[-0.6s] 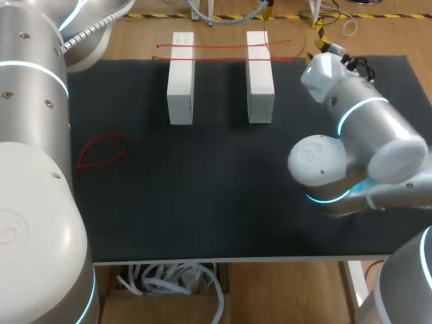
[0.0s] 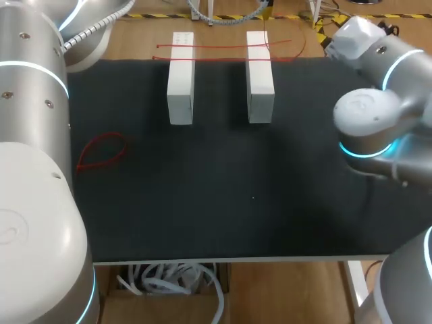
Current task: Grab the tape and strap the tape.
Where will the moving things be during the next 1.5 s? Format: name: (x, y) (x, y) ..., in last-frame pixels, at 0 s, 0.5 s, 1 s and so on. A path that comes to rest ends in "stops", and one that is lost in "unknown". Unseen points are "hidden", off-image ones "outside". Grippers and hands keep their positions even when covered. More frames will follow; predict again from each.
robot's left gripper: (267, 12) (267, 12) (267, 12) (238, 12)

